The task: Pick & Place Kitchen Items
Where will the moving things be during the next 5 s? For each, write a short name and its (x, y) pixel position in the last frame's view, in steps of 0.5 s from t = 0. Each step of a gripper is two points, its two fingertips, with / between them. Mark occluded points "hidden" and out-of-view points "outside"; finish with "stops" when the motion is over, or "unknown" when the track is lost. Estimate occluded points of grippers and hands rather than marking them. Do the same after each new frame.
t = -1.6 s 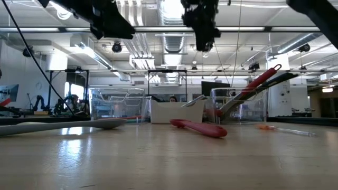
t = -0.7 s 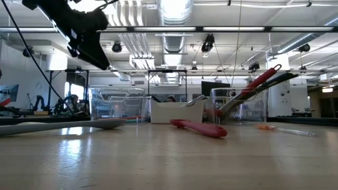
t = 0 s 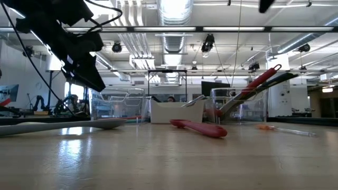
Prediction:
pink silicone spatula: hidden hidden hidden hidden hidden hidden hidden (334, 135) (334, 135) (334, 135) (332, 127)
robot's left gripper: (100, 90)/(103, 88) (117, 70)/(119, 68) (128, 52)/(131, 50) (130, 48)/(133, 46) (129, 50)/(132, 47) (129, 50)/(132, 48) (129, 51)/(132, 48) (129, 51)/(132, 48) (129, 52)/(132, 49) (128, 53)/(131, 50) (127, 55)/(130, 52)
robot's right gripper: (262, 11)/(263, 12) (315, 26)/(315, 28) outside outside outside outside outside outside outside outside outside

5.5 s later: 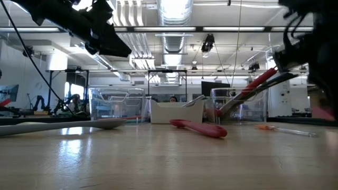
pink silicone spatula: (325, 113) (286, 77) (247, 41) (221, 18) (209, 15) (200, 12) (202, 10) (206, 8) (199, 14) (206, 14) (209, 13)
robot's left gripper: (127, 55)/(130, 52) (134, 59)/(135, 53) (166, 38)/(164, 27) (189, 12)/outside (198, 23)/(195, 3) (200, 23)/(198, 4) (201, 11)/outside (200, 2)/(200, 1) outside (196, 16)/(196, 11) (202, 24)/outside
robot's right gripper: outside (276, 61)/(276, 63) outside outside outside outside outside outside outside outside outside

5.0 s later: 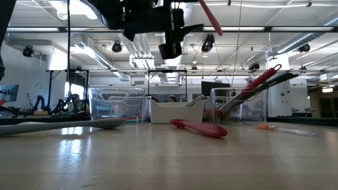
pink silicone spatula: (209, 13) (205, 12) (210, 8) (192, 8) (180, 13) (151, 24) (133, 58) (123, 84) (119, 95) (121, 103) (120, 116)
robot's left gripper: (202, 24)/outside (210, 23)/outside (223, 1)/outside outside (209, 3)/(209, 3) (172, 22)/(172, 22) (146, 67)/(146, 67) (141, 91)/(141, 91) (131, 107)/(131, 107) (130, 109)/(131, 108) (124, 109)/(129, 106)
robot's right gripper: outside outside outside outside outside (268, 17)/(268, 17) (276, 58)/(276, 58) (275, 62)/(275, 62) (276, 62)/(276, 62) (272, 58)/(272, 57) (272, 58)/(272, 58)

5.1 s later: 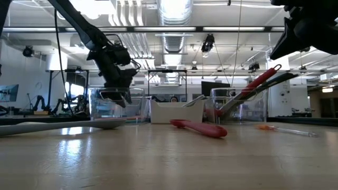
red silicone spoon: (199, 128) (199, 128) (199, 128) (199, 128) (199, 128) (199, 128) (199, 128) (209, 127) (227, 95) (246, 44) (248, 50)
robot's left gripper: (123, 107)/(129, 103) (116, 72)/(122, 66) (97, 58)/(103, 55) (101, 53)/(107, 51) (104, 59)/(110, 58) (109, 66)/(115, 63) (113, 58)/(118, 51) (114, 55)/(118, 47) stops
robot's right gripper: (272, 58)/(272, 58) (264, 51)/(264, 51) (240, 49)/(240, 49) (207, 48)/(213, 51) (194, 60)/(202, 64) (192, 87)/(199, 90) (182, 112)/(192, 114) (191, 137)/(198, 137) (199, 88)/(200, 89) (227, 40)/(229, 41) (242, 52)/(243, 53)

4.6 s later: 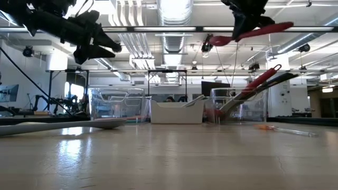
red silicone spoon: (250, 34) (247, 54) (245, 74) (242, 88) (241, 92) (240, 96) stops
robot's left gripper: (114, 56)/(118, 48) (114, 56)/(118, 48) (114, 56)/(118, 49) (114, 56)/(118, 49) (114, 56)/(118, 49) (114, 56)/(118, 49) (113, 59)/(117, 52) (89, 80)/(94, 73) (51, 89)/(60, 85) (38, 100)/(46, 99) (35, 112)/(43, 113)
robot's right gripper: (233, 40)/(235, 41) (242, 58)/(243, 58) (240, 85)/(241, 85) (236, 100)/(237, 100) (231, 103)/(234, 103) (224, 95)/(230, 96) (216, 64)/(220, 65) (230, 47)/(234, 47) (241, 58)/(244, 57) (241, 61)/(244, 60) (240, 60)/(244, 60)

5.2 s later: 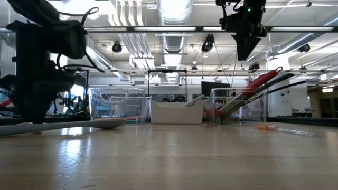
pink silicone spatula: (119, 118) (121, 118) (123, 118) (126, 118) (128, 118) stops
small cream utensil: (33, 124) (33, 124) (35, 120) (47, 102) (58, 83) (88, 48) (130, 10) (152, 9) (173, 9) (181, 12) (183, 15)
clear plastic bin: (118, 107) (120, 107) (122, 107) (124, 107) (126, 107) stops
white plastic bin: (177, 112) (178, 112) (179, 112) (181, 112) (183, 112) stops
robot's left gripper: (29, 123)/(36, 125) (27, 134)/(31, 135) (29, 124)/(33, 125) (46, 105)/(50, 104) (49, 86)/(52, 86) (89, 59)/(92, 57) outside outside (180, 3)/outside (181, 7)/(181, 3) (150, 43)/(154, 32)
robot's right gripper: (241, 61)/(244, 60) (240, 62)/(243, 61) (242, 63)/(244, 63) (242, 64)/(245, 64) (240, 64)/(243, 64) (206, 56)/(209, 57) (178, 11)/(181, 17) outside/(178, 2) outside outside (186, 17)/(188, 19)

